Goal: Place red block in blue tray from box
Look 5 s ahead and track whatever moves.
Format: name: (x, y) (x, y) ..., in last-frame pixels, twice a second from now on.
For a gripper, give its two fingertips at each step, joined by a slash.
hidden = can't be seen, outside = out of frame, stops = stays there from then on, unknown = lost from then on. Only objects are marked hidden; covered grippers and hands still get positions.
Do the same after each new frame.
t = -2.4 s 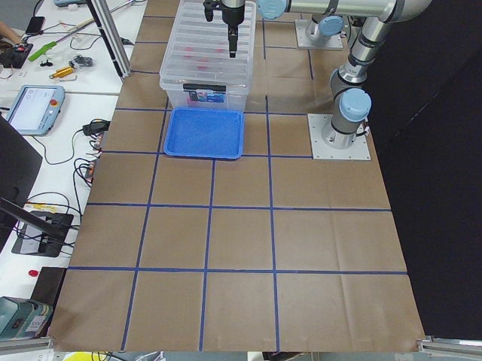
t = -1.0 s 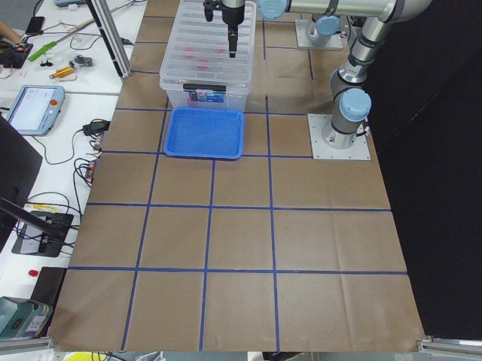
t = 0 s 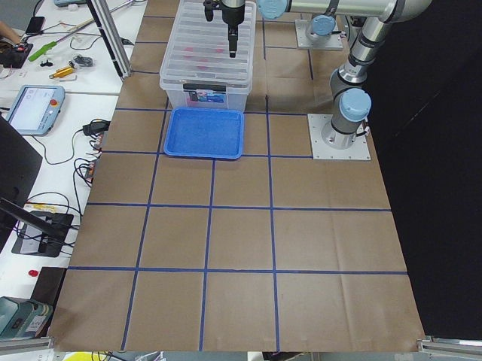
clear plastic box lid: (210, 41) (211, 33) (212, 26) (213, 18) (214, 15) stops
black robot gripper: (233, 58)/(233, 47) (233, 58)/(233, 47) (232, 58)/(233, 48) (229, 60)/(235, 49) (222, 61)/(235, 53) (213, 63)/(235, 58) (204, 67)/(226, 65) (206, 80)/(224, 79) (208, 90)/(222, 89) (209, 90)/(220, 89) (208, 90)/(217, 89)

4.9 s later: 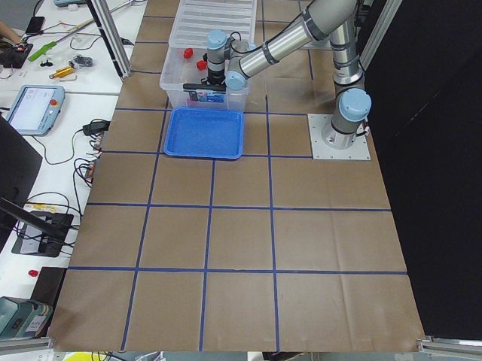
clear plastic box lid: (215, 14) (215, 14) (215, 14) (214, 14) (214, 16) (214, 18) (213, 21) (212, 27) (211, 33) (210, 39) (210, 42)
red block: hidden hidden hidden (199, 99) (203, 112) (207, 126) (209, 136) stops
black robot gripper: (209, 89)/(218, 89) (203, 92)/(213, 91) (197, 95)/(207, 94) (193, 100)/(205, 99) (193, 111)/(209, 110) (193, 122)/(212, 121) (194, 123)/(216, 121) (197, 97)/(220, 90) (205, 77)/(220, 68) (213, 56)/(219, 47) (221, 48)/(222, 38)

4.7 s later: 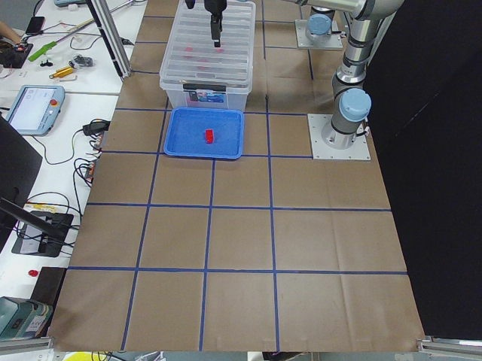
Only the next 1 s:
black robot gripper: (217, 47)/(218, 38) (225, 49)/(225, 39) (227, 51)/(228, 41)

